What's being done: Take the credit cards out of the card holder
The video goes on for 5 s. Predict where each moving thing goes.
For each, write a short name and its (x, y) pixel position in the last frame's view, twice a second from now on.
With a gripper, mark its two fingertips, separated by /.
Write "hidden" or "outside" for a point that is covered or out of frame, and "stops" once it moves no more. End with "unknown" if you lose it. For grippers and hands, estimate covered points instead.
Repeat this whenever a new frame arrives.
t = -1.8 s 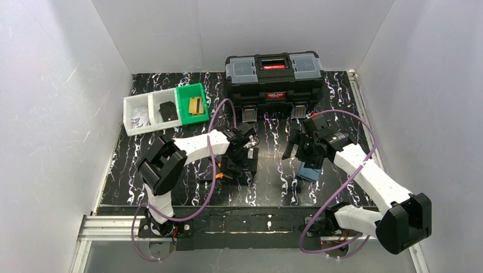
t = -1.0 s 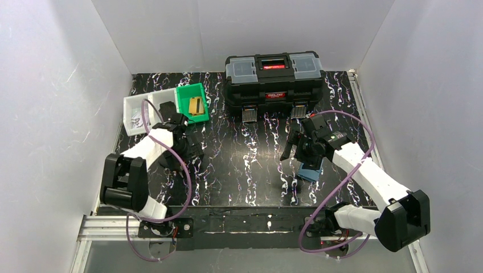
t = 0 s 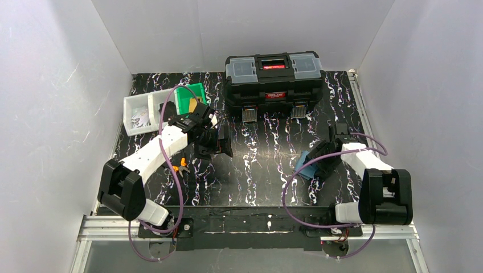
blue card holder: (307, 165) (271, 167) (267, 168) (267, 168) (266, 168) (260, 169) (251, 169) (251, 168) (256, 170) stops
robot's left gripper: (211, 158)/(233, 155) (211, 159)/(232, 155) (208, 161)/(230, 157) (207, 161)/(229, 156) (216, 165)/(237, 161) (229, 171)/(249, 167) (227, 167)/(245, 164) (216, 161)/(234, 158) (225, 167)/(239, 166) (234, 170)/(245, 169) (237, 167)/(247, 167)
robot's right gripper: (305, 163)/(314, 173) (266, 168)/(281, 172) (270, 160)/(283, 162) (267, 165)/(274, 164) (268, 166)/(271, 166) (262, 168)/(262, 168) (260, 159)/(260, 159) (256, 155)/(256, 155) (284, 171)/(284, 171) (283, 171)/(283, 171) (281, 167)/(281, 167)

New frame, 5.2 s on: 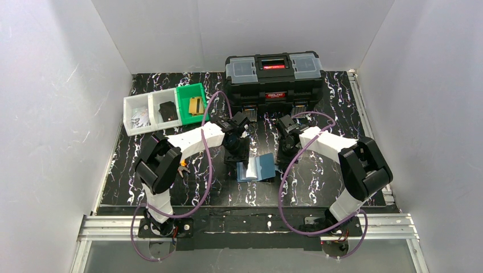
robot's left gripper: (237, 167)/(247, 167) (244, 166)/(253, 166) (249, 166)/(254, 166) (256, 163)/(266, 162) (263, 166)/(275, 164) (262, 164)/(276, 162) (260, 158)/(272, 157) (264, 159)/(276, 156) (263, 162)/(275, 158) (267, 165)/(279, 158) (268, 167)/(281, 159)
robot's right gripper: (281, 167)/(281, 167) (281, 167)/(281, 167) (281, 167)/(281, 167) (279, 161)/(286, 163) (285, 154)/(293, 156) (280, 160)/(286, 161) (270, 163)/(276, 164) (263, 164)/(264, 164) stops

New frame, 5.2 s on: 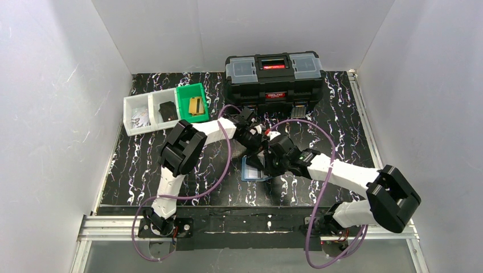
robot's left gripper: (265, 169)/(278, 161) (252, 163)/(266, 157) (244, 167)/(253, 164) (246, 171)/(251, 170) (246, 171)/(249, 171) (245, 172)/(246, 172) (243, 170)/(245, 170) (242, 168)/(246, 168) (249, 164)/(251, 164) (251, 166)/(252, 166) (251, 167)/(252, 167)

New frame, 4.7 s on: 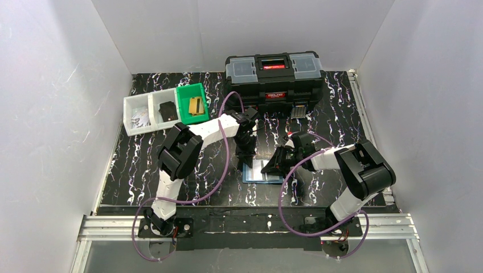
white credit card with black stripe: (259, 170) (259, 171) (259, 171) (263, 171) (265, 170) (267, 170) (273, 170) (270, 153) (259, 138) (253, 134) (241, 133)
robot's left gripper: (251, 166)/(252, 166) (251, 167)/(252, 167) (251, 167)/(252, 167) (251, 167)/(252, 167) (251, 167)/(252, 167) (251, 167)/(252, 167) (251, 167)/(252, 167) (236, 148)/(251, 146) (241, 139)/(251, 129) (250, 133)/(254, 124) (253, 128)/(253, 127)
robot's right gripper: (261, 170)/(263, 172) (264, 171)/(266, 173) (264, 169)/(264, 170) (268, 170)/(268, 170) (267, 170)/(269, 173) (269, 170)/(269, 170) (278, 169)/(278, 169) (272, 147)/(272, 147) (266, 138)/(266, 138) (256, 132)/(256, 132) (254, 133)/(254, 133)

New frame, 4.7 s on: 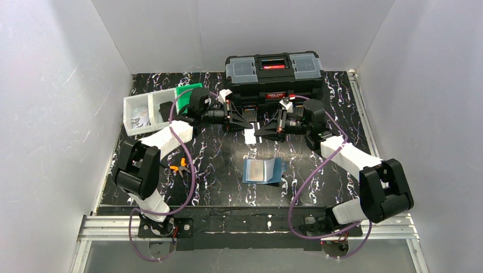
white credit card with black stripe: (252, 134) (235, 133) (216, 131) (182, 111) (172, 97) hidden hidden hidden hidden hidden hidden
robot's left gripper: (253, 128)/(253, 127) (246, 132)/(247, 131) (209, 123)/(210, 122) (160, 111)/(161, 111) (145, 102)/(146, 102) (139, 103)/(140, 103) (130, 107)/(144, 107) (133, 108)/(152, 105) (144, 109)/(164, 104) (188, 133)/(207, 125) (209, 153)/(227, 146)
robot's right gripper: (254, 133)/(254, 133) (255, 129)/(264, 140) (263, 143)/(277, 152) (267, 150)/(282, 157) (270, 153)/(286, 160) (270, 149)/(286, 157) (267, 148)/(284, 156) (266, 149)/(283, 157) (264, 149)/(281, 155) (252, 158)/(271, 160) (248, 168)/(264, 169)

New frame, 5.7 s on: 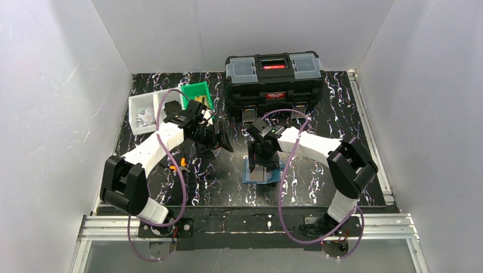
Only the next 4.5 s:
blue card holder: (263, 171) (262, 171) (261, 172) (250, 173) (247, 174) stops
robot's left gripper: (215, 158)/(233, 151) (215, 158)/(233, 151) (215, 159)/(232, 152) (215, 163)/(232, 156) (227, 167)/(234, 164) (235, 167)/(240, 165) (236, 171)/(241, 170) (238, 171)/(243, 170) stops
robot's right gripper: (252, 171)/(267, 171) (250, 170)/(263, 170) (250, 172)/(262, 171) (246, 172)/(249, 172) (248, 174)/(248, 174) (248, 174)/(248, 174) (248, 174)/(248, 174) (248, 174)/(248, 174) (248, 169)/(252, 169) (254, 164)/(258, 165)

